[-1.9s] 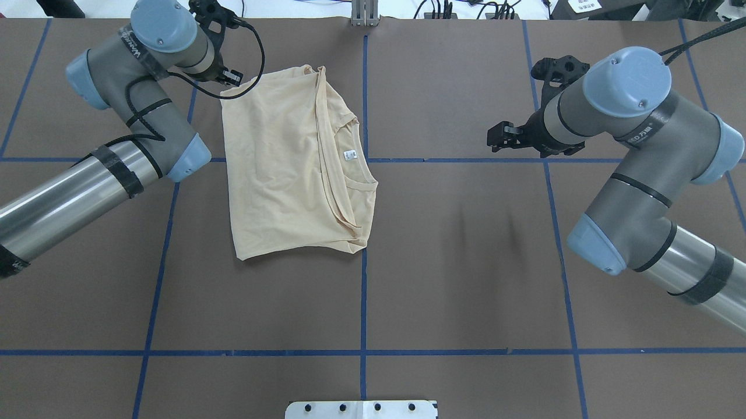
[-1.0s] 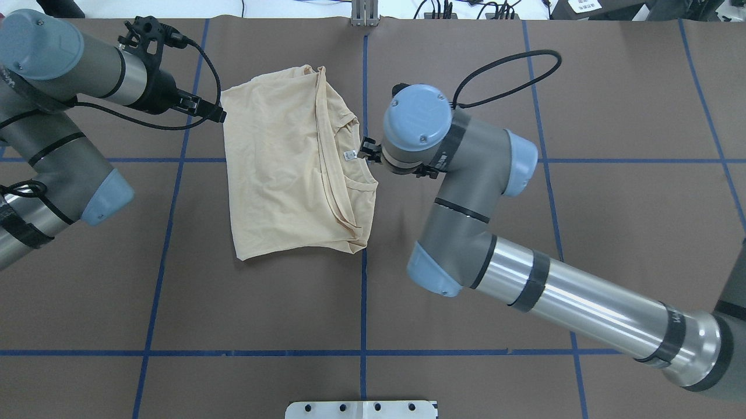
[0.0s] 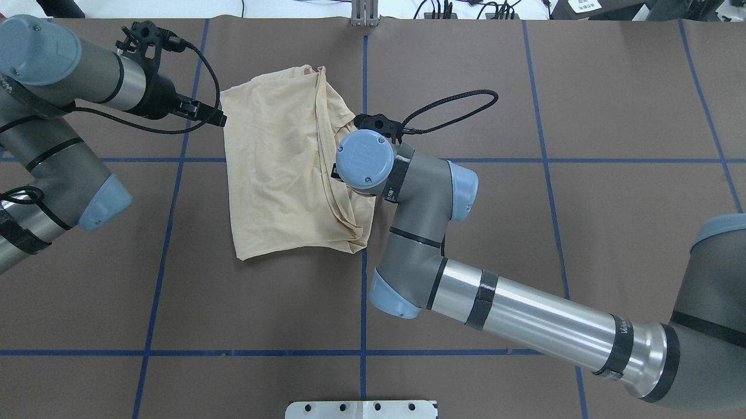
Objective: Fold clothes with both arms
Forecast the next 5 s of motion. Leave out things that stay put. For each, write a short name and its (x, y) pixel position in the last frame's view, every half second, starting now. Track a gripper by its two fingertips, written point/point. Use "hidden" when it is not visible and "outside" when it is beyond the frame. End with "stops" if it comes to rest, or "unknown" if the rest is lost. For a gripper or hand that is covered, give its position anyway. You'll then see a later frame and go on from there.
cream shirt: (294, 165) (294, 165) (295, 166) (306, 171) (344, 196) (349, 199) stops
robot's right gripper: (356, 180)/(383, 186) (358, 183)/(380, 188) (368, 185)/(371, 186) (388, 194)/(388, 194) (430, 231)/(430, 231) (417, 242)/(435, 245) (382, 245)/(419, 243) (382, 257)/(411, 249) (388, 264)/(408, 256) (394, 265)/(403, 261) (412, 265)/(412, 265)

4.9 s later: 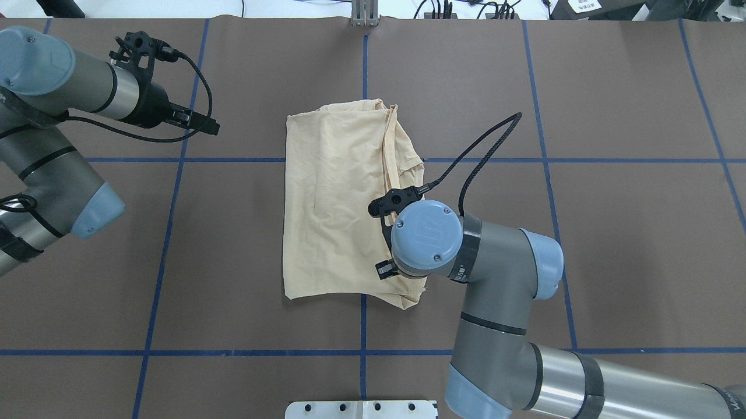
robot's left gripper: (181, 118)/(217, 130) (182, 118)/(218, 131) (182, 118)/(218, 130) (207, 148)/(244, 154) (255, 243)/(295, 244) (280, 285)/(314, 287) (289, 289)/(318, 290) (294, 290)/(319, 291) (300, 290)/(320, 291) (302, 296)/(321, 297) (311, 301)/(315, 301)
robot's right gripper: (407, 264)/(407, 264) (434, 269)/(434, 269) (431, 263)/(446, 261) (428, 229)/(471, 225) (466, 224)/(511, 222) stops

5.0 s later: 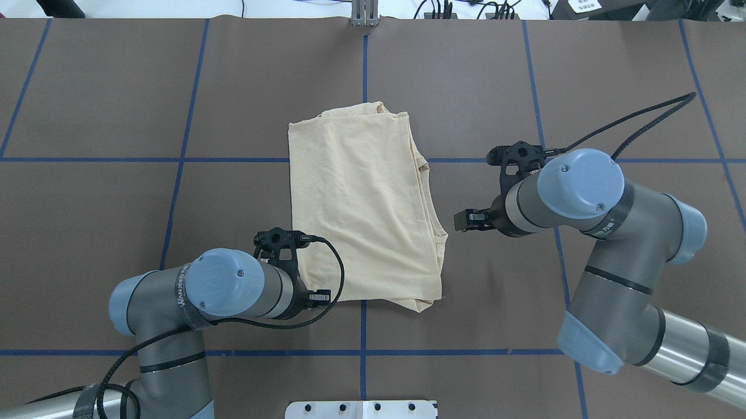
cream shirt: (362, 208) (362, 208) (362, 208) (362, 208) (362, 208) (362, 208) (362, 209) (371, 228) (382, 247) (381, 234) (379, 221)
robot's left gripper: (311, 301)/(314, 301) (314, 301)/(315, 301) (314, 301)/(315, 301) (314, 301)/(315, 301) (314, 301)/(315, 301) (314, 301)/(315, 301) (314, 301)/(315, 301) (319, 305)/(320, 305) (309, 321)/(310, 322) (301, 281)/(302, 281) (300, 228)/(302, 228)
robot's right gripper: (465, 226)/(509, 225) (430, 226)/(473, 233) (416, 239)/(455, 246) (419, 246)/(450, 251) (420, 249)/(448, 253) (426, 251)/(436, 252) (429, 251)/(430, 251) (438, 264)/(439, 264) (458, 295)/(459, 295) (447, 263)/(448, 263) (448, 224)/(449, 224)

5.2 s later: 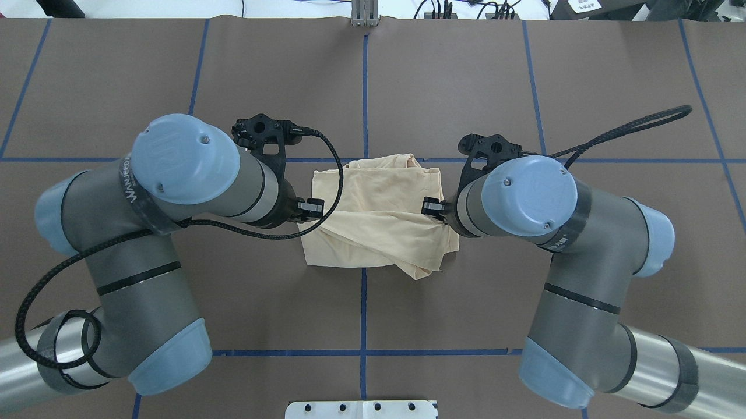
robot's left gripper: (300, 215)/(301, 215) (307, 186)/(308, 186) (307, 172)/(308, 172) (286, 159)/(312, 163) (247, 153)/(288, 165) stops
robot's right gripper: (446, 217)/(447, 217) (438, 195)/(439, 195) (438, 184)/(440, 184) (417, 170)/(445, 176) (372, 201)/(416, 214) (363, 235)/(402, 247) (372, 221)/(403, 230) (385, 192)/(406, 199) (400, 135)/(405, 136) (374, 116)/(407, 124) (384, 161)/(427, 168)

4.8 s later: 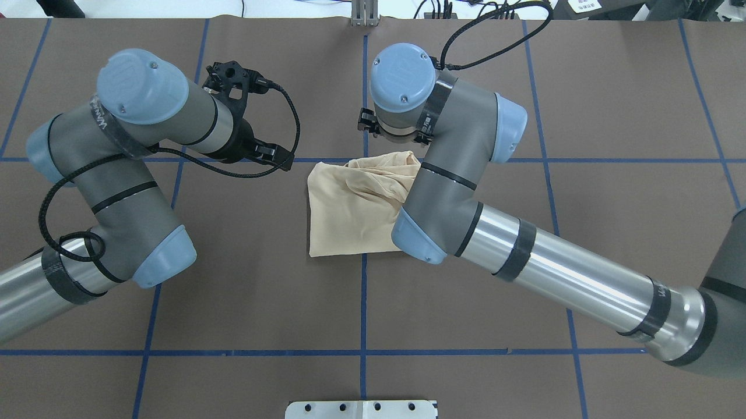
robot's left gripper: (245, 153)/(287, 165) (243, 157)/(285, 168) (243, 158)/(285, 169) (244, 159)/(286, 169) (244, 159)/(286, 169) (244, 159)/(286, 170) (245, 163)/(286, 173) (219, 169)/(263, 182) (109, 129)/(153, 155) outside outside
robot's right gripper: (377, 132)/(420, 141) (389, 180)/(424, 185) (399, 187)/(427, 189) (404, 186)/(429, 188) (417, 178)/(417, 178) (426, 146)/(428, 146) (399, 132)/(425, 132) (430, 123)/(475, 123) (564, 131)/(611, 121) (734, 159)/outside outside

